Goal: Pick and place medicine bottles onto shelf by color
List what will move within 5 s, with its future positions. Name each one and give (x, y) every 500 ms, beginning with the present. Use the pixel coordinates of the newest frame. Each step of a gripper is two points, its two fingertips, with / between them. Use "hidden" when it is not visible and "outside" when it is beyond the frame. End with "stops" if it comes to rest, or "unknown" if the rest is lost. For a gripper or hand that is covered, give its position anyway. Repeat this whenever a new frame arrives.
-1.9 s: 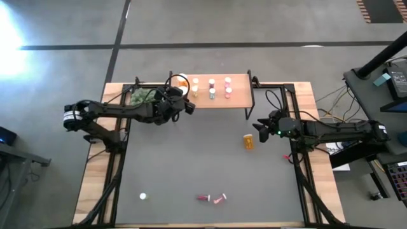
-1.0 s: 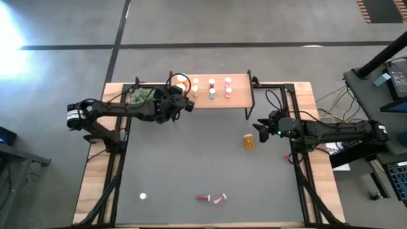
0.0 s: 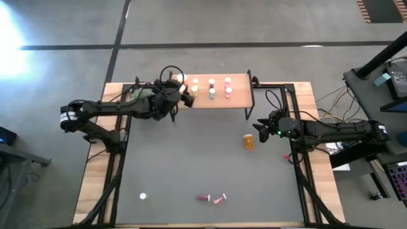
robot's left gripper: (178, 81)/(187, 85) (201, 99)/(205, 107) (200, 157)/(201, 163) (172, 181)/(179, 185) (144, 182)/(153, 187) (133, 187)/(142, 193) (137, 193)/(145, 199) (139, 194)/(144, 199) (140, 195)/(143, 198) (152, 189)/(155, 192) (174, 168)/(177, 172)

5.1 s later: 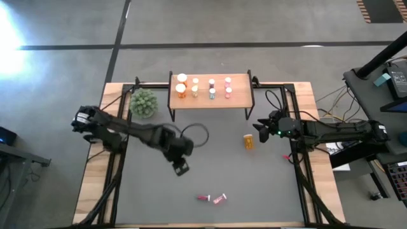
small yellow-green medicine bottle: hidden hidden (202, 122) hidden hidden hidden hidden (191, 140) (193, 143) (192, 146) (193, 147)
robot's left gripper: (180, 162)/(182, 166) (194, 130)/(197, 134) (199, 117)/(202, 120) (194, 115)/(196, 119) (187, 116)/(189, 120) (182, 125)/(185, 129) (184, 132)/(187, 135) (188, 137)/(191, 141) (190, 142)/(193, 145) stops

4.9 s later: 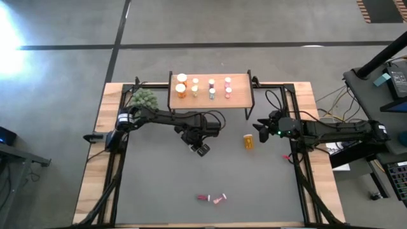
robot's left gripper: (189, 145)/(192, 148) (192, 145)/(195, 148) (191, 143)/(194, 146) (192, 139)/(195, 142) (194, 135)/(197, 138) (199, 140)/(202, 143) (198, 142)/(202, 144) (198, 138)/(204, 143) (198, 131)/(205, 135) (197, 134)/(201, 141) (198, 142)/(200, 150)

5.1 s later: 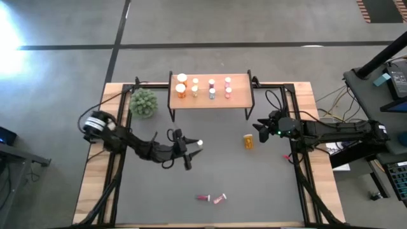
small yellow-green medicine bottle: (200, 144) (200, 144) (200, 144) (200, 144) (201, 144) (201, 145) (203, 144) (203, 127) (200, 106) (196, 100) (195, 99)
robot's left gripper: (199, 141)/(202, 149) (201, 140)/(204, 147) (199, 139)/(203, 146) (201, 140)/(205, 147) (203, 141)/(207, 147) (202, 142)/(206, 147) (204, 142)/(206, 145) (207, 125)/(210, 129) (201, 101)/(204, 103) (197, 96)/(200, 98) (196, 95)/(199, 97)

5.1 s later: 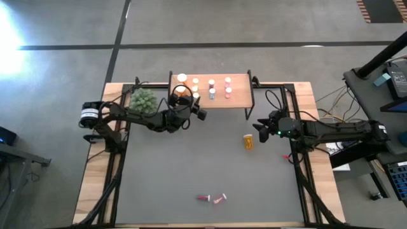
robot's left gripper: (195, 95)/(199, 97) (195, 94)/(199, 96) (195, 95)/(199, 97) (194, 95)/(199, 98) (193, 96)/(198, 98) (190, 96)/(196, 98) (193, 101)/(198, 105) (203, 116)/(207, 121) (209, 123)/(212, 129) (213, 134)/(215, 140) (213, 163)/(213, 168)

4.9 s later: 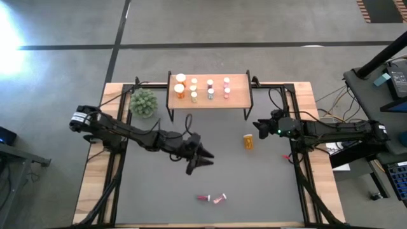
small magenta medicine bottle: (203, 198) (203, 198) (203, 198) (203, 198) (203, 198) hidden hidden (221, 155) (217, 132) (208, 118) (209, 112)
robot's left gripper: (214, 157)/(213, 163) (204, 187)/(203, 193) (212, 200)/(211, 207) (209, 199)/(209, 206) (206, 196)/(206, 202) (206, 194)/(206, 200) (210, 193)/(211, 197) (219, 159)/(220, 164) (222, 124)/(225, 128) (206, 115)/(209, 119) (212, 105)/(215, 108)

